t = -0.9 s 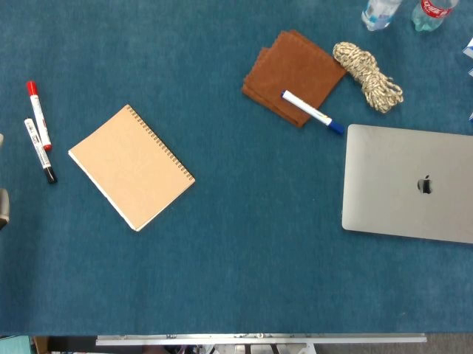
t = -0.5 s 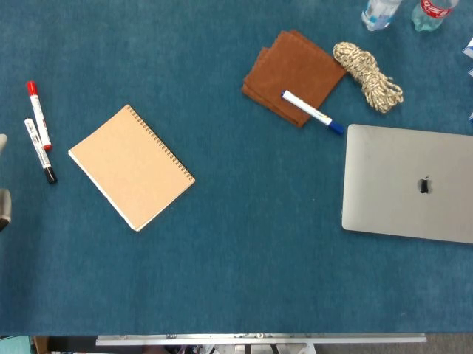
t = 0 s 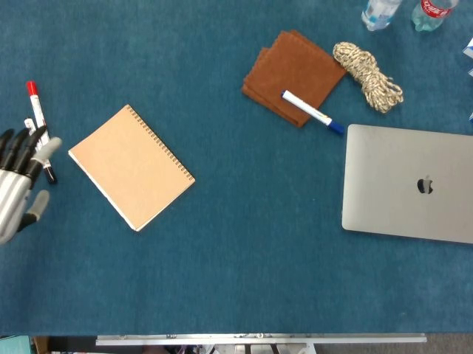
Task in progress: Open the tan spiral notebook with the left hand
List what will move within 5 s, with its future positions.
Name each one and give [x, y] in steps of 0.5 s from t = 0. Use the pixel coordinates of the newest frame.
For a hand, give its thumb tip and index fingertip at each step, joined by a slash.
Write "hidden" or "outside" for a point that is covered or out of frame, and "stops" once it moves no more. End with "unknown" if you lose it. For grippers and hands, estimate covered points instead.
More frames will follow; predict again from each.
tan spiral notebook: [132, 167] [132, 167] [132, 167] [132, 167] [132, 167] [137, 165] [151, 158] [164, 150] [156, 154] [123, 167] [113, 176]
five-fingered robot hand: [45, 192]/[60, 140] [90, 192]/[115, 154] [101, 191]/[128, 157] [98, 192]/[124, 159] [97, 192]/[123, 159] [107, 190]/[132, 159] [126, 185]/[149, 163] [146, 177]/[162, 168] [138, 174]/[151, 170] [98, 174]/[110, 174] [102, 166]/[112, 169]

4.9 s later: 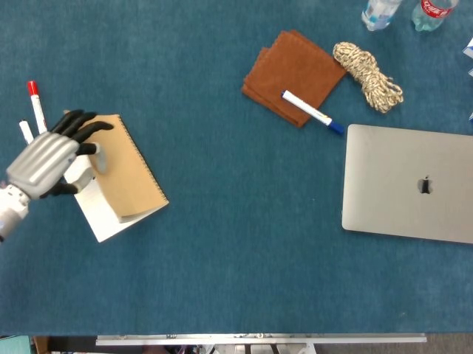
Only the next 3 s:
tan spiral notebook: [111, 176] [122, 177] [133, 181] [141, 186] stops
five-fingered robot hand: [92, 169]/[102, 171] [141, 156]/[153, 159] [179, 151]/[191, 155] [198, 157]/[216, 142] [166, 161]/[188, 115] [76, 161]/[85, 106] [0, 192]/[0, 133]

